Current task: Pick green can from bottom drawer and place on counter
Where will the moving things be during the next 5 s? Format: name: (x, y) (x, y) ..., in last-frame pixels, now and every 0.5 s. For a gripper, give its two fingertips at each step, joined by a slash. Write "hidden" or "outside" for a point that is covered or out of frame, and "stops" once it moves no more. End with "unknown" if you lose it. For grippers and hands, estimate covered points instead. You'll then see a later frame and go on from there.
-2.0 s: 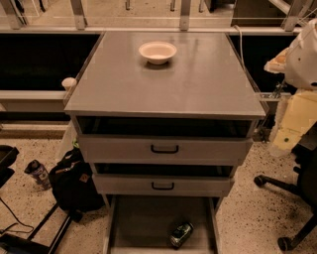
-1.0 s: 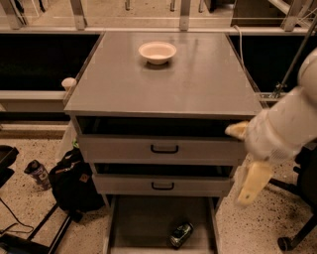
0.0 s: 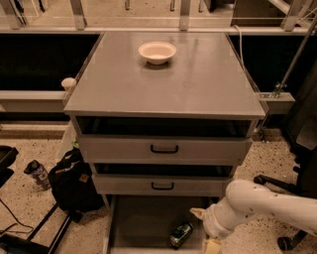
robot gripper: (191, 210)/(206, 252) (184, 227)/(196, 252) (183, 228)/(194, 252) (184, 223)/(194, 252) (186, 213)/(192, 252) (188, 202)/(189, 250) (189, 200)/(187, 247) (192, 207)/(192, 251) (194, 215)/(196, 252) (192, 221)/(194, 252) (191, 219)/(192, 252)

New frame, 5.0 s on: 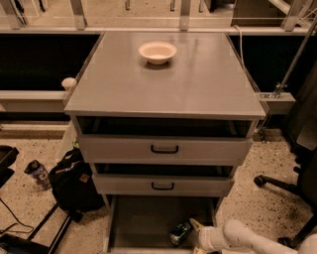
robot gripper: (191, 219)/(192, 252) (185, 214)/(187, 252) (182, 210)/(186, 252) (183, 204)/(186, 249) (184, 198)/(185, 245) (184, 197)/(186, 237) (185, 197)/(186, 234) (188, 197)/(185, 238) (186, 198)/(184, 241) (184, 202)/(182, 244) (181, 206)/(180, 248)

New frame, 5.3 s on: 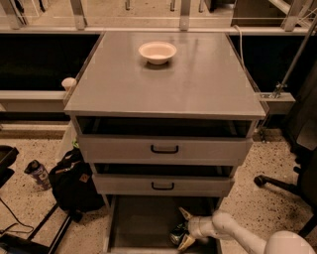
green can: (181, 233) (180, 229) (179, 227) (179, 227) (182, 228) (190, 226) (206, 219) (226, 213) (250, 210) (285, 207) hidden
robot gripper: (180, 208)/(179, 250) (177, 213)/(176, 243) (176, 217)/(175, 239) (176, 218)/(175, 237) (178, 220)/(178, 239) (188, 216)/(186, 235) (205, 210)/(201, 228) (226, 204)/(221, 222) (250, 201)/(243, 221) (286, 198)/(276, 218) outside

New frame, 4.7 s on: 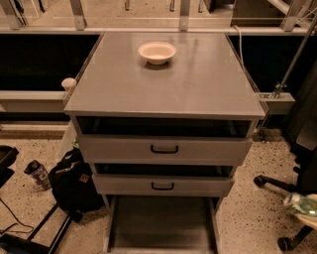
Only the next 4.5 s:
green can: (306, 206) hidden hidden hidden hidden hidden (269, 239) hidden hidden hidden
robot gripper: (307, 196)/(294, 215) outside outside outside outside outside outside (294, 98)/(269, 124) (302, 115)/(260, 136) (315, 129)/(250, 154)

